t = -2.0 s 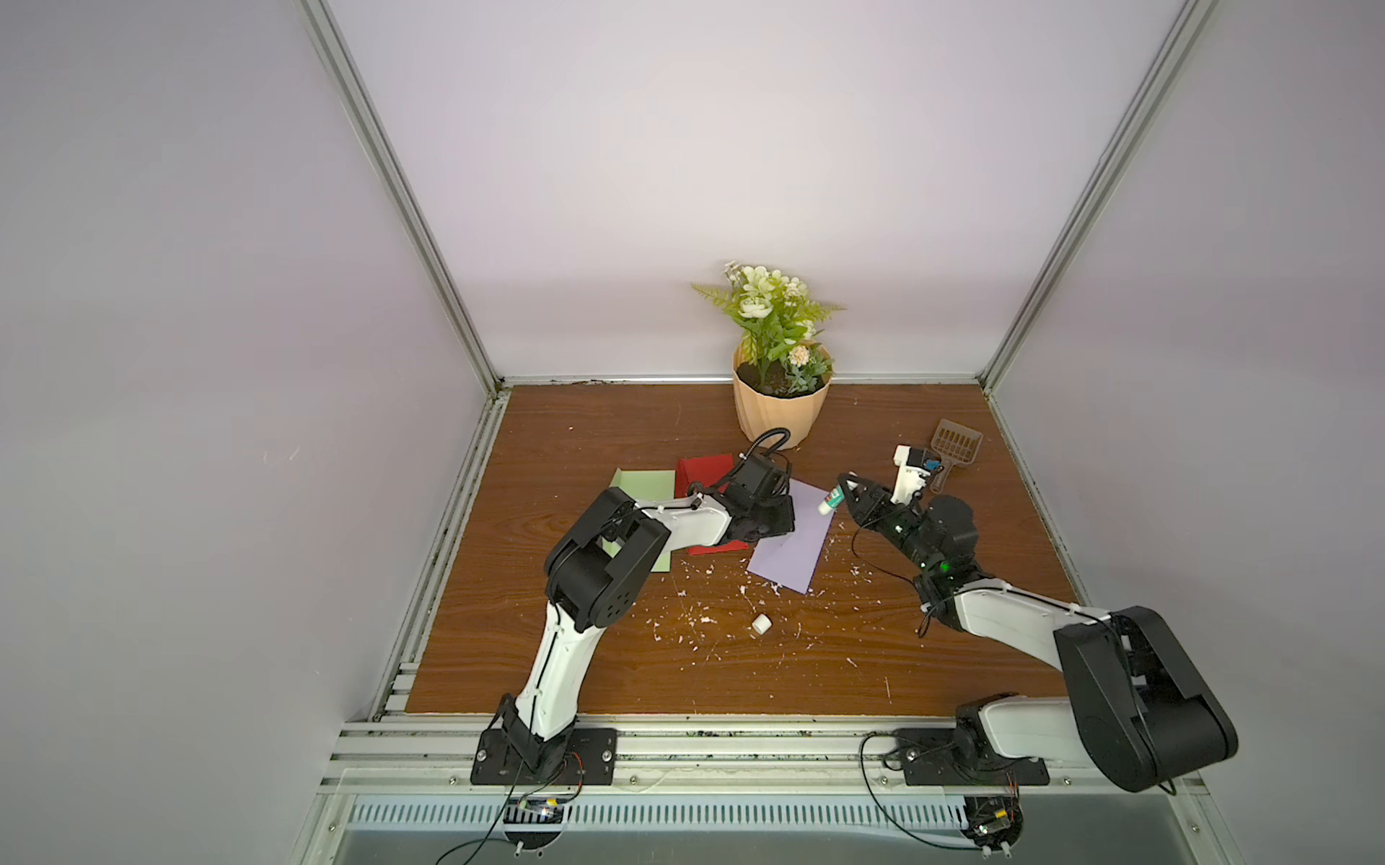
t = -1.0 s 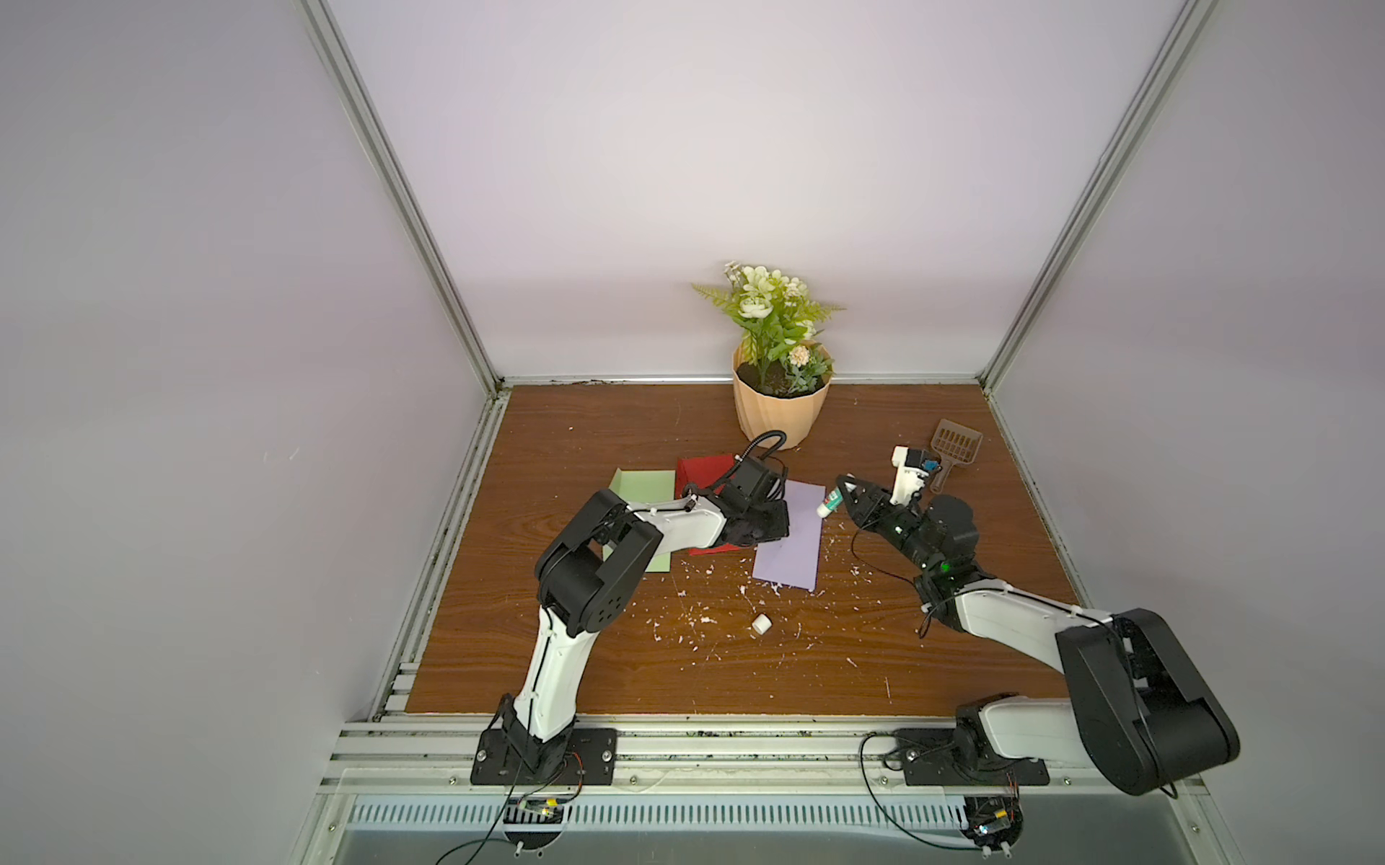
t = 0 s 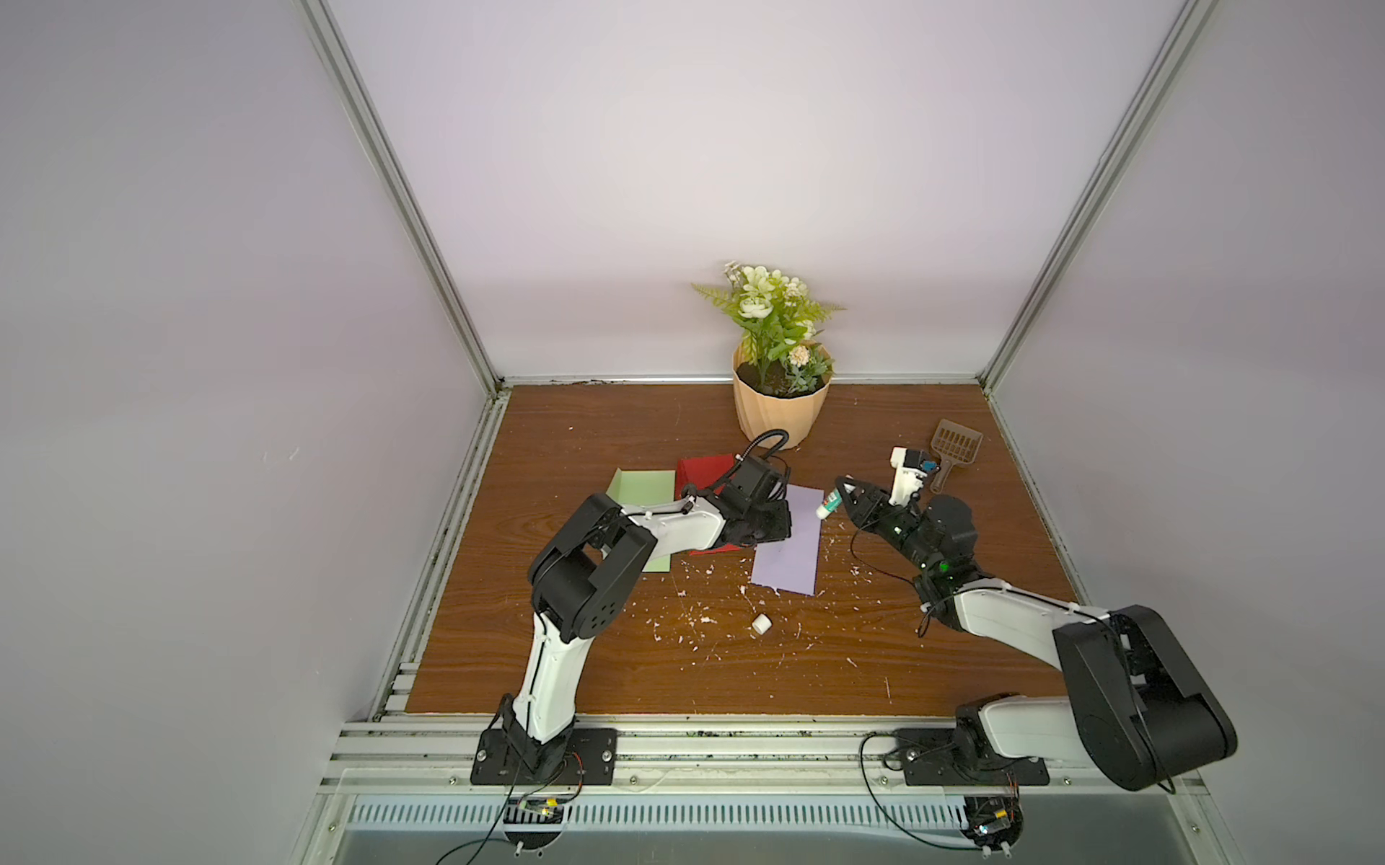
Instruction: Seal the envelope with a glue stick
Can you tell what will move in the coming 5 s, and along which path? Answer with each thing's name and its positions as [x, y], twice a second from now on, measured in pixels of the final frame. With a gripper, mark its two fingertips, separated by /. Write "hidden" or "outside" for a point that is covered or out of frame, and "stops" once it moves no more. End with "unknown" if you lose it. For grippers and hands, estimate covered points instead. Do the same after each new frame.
green and white glue stick: [831, 502] [818, 506] [779, 502] [775, 498] [773, 499] [758, 505] [731, 514] [718, 517] stops
red envelope: [712, 504] [712, 504] [712, 504] [712, 504] [711, 505] [710, 514] [710, 529] stops
robot's left gripper: [786, 528]/[791, 527] [749, 502]/[777, 499] [663, 528]/[699, 521] [662, 526]/[690, 523] [680, 515]/[687, 515] [683, 518]/[683, 518] [682, 536]/[682, 536] stops
robot's right gripper: [837, 479]/[840, 480] [819, 483]/[823, 484] [777, 479]/[781, 479] [772, 473]/[777, 473] [773, 476]/[777, 476] [760, 474]/[764, 474] [719, 489]/[724, 488] [707, 494]/[712, 493] stops

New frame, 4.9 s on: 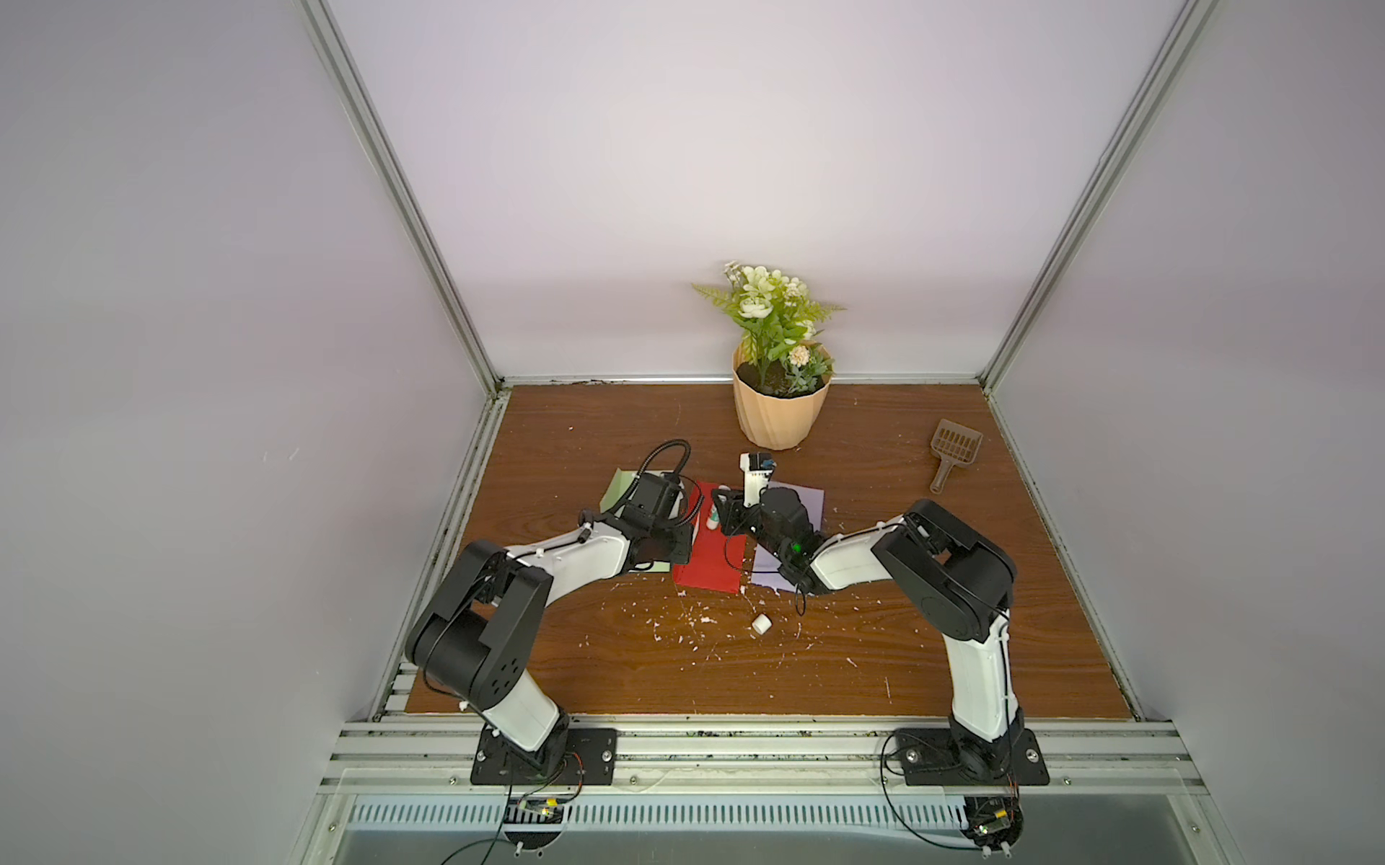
green and white glue stick: [716, 513] [714, 521] [712, 532] [710, 516] [719, 511] [739, 489] [752, 494] [753, 493] [758, 494] stops
robot's left gripper: [681, 542]/[682, 542] [681, 542]/[682, 542] [681, 542]/[682, 542] [682, 541]/[683, 541] [683, 541]/[683, 541] [679, 540]/[679, 540] [682, 535]/[689, 535] [684, 517]/[694, 517] [686, 518]/[686, 518] [708, 523]/[709, 523] [708, 526]/[708, 526]
robot's right gripper: [710, 493]/[715, 492] [708, 502]/[713, 502] [705, 512]/[711, 510] [707, 492]/[712, 491] [709, 486]/[715, 485] [740, 464]/[744, 464] [754, 472]/[758, 473] [755, 473]/[759, 474] [763, 471]/[767, 472] stops

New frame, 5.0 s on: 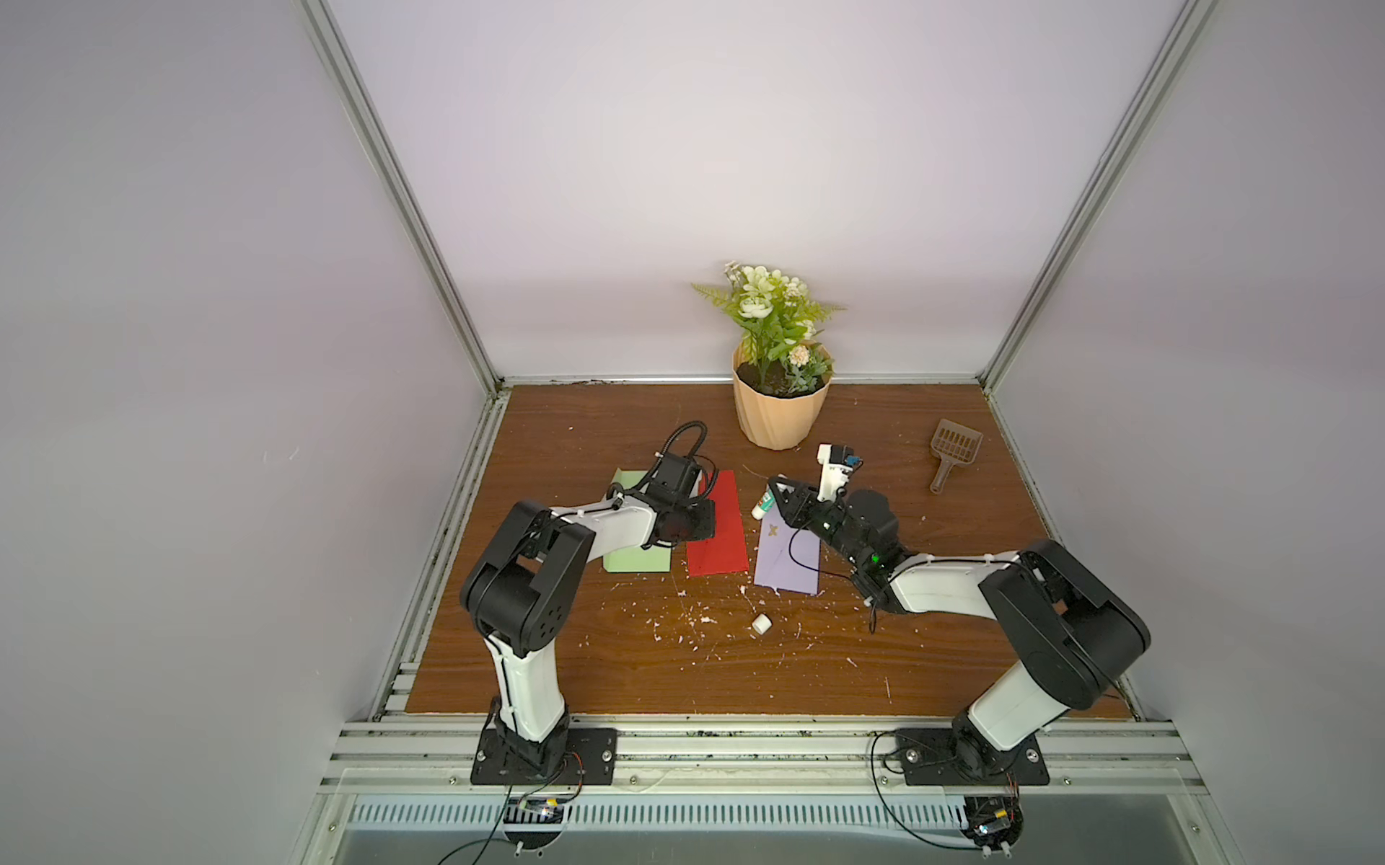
robot's left gripper: [708, 526]/[708, 526] [700, 526]/[718, 525] [711, 505]/[711, 505] [709, 524]/[709, 524] [711, 521]/[711, 521] [712, 521]/[712, 521] [706, 509]/[707, 509] [707, 516]/[707, 516] [712, 513]/[712, 513] [704, 514]/[712, 514] [643, 502]/[673, 497]

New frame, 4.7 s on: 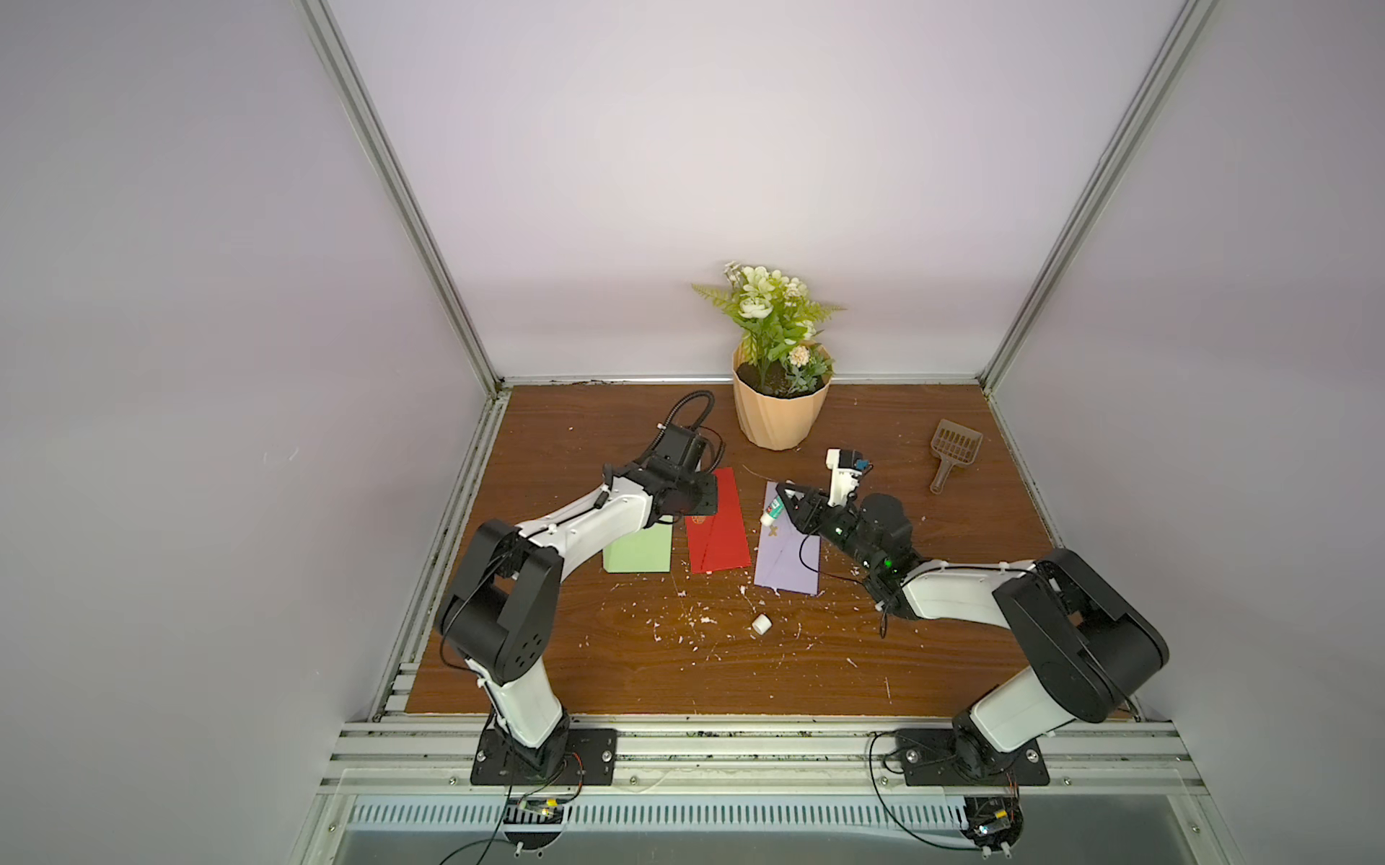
green and white glue stick: [775, 508] [757, 506] [740, 504] [736, 506] [731, 507] [706, 511] [666, 516] [647, 530] [645, 529] [646, 530] [649, 540]
light green envelope: [638, 521] [638, 521] [638, 521] [638, 521] [637, 522] [636, 528] [643, 553] stops
robot's left gripper: [696, 496]/[713, 496] [607, 524]/[643, 515] [572, 541]/[611, 527] [596, 534]/[612, 529] [605, 529]/[610, 528] [606, 536]/[606, 535] [615, 567]/[616, 567] stops
robot's right gripper: [777, 485]/[781, 486] [746, 476]/[750, 476] [737, 483]/[741, 483] [734, 484]/[738, 484] [731, 485]/[734, 485] [698, 488]/[702, 487] [655, 493]/[659, 492] [637, 507]/[641, 507] [637, 505]/[642, 505] [638, 509]/[643, 508] [641, 522]/[646, 521]

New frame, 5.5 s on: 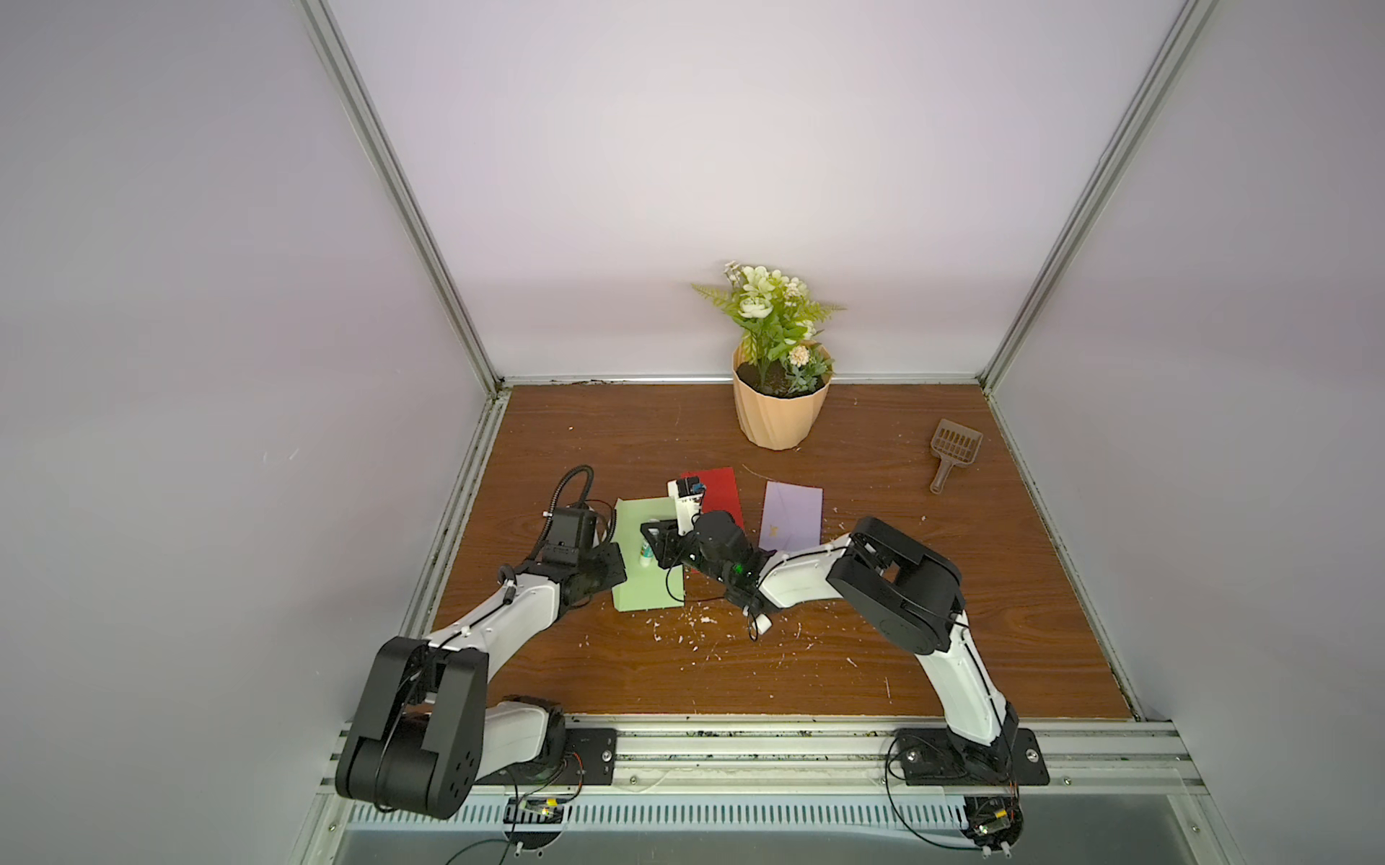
green and white glue stick: [647, 549] [641, 534] [643, 521] [654, 530] [654, 534] [673, 516] [695, 502] [721, 501] [731, 502] stops
robot's left gripper: [616, 567]/[616, 567] [616, 566]/[616, 566] [616, 566]/[616, 566] [616, 566]/[616, 566] [616, 566]/[617, 566] [614, 567]/[617, 566] [605, 541]/[619, 535] [602, 548]/[602, 548] [640, 539]/[641, 539] stops
robot's right gripper: [639, 528]/[644, 527] [635, 511]/[640, 510] [639, 498]/[644, 497] [646, 510]/[650, 510] [641, 523]/[645, 522] [649, 495]/[653, 496] [697, 481]/[700, 482] [722, 478]/[725, 479] [732, 479]/[735, 481] [740, 485]/[744, 487] [743, 482]/[746, 483]

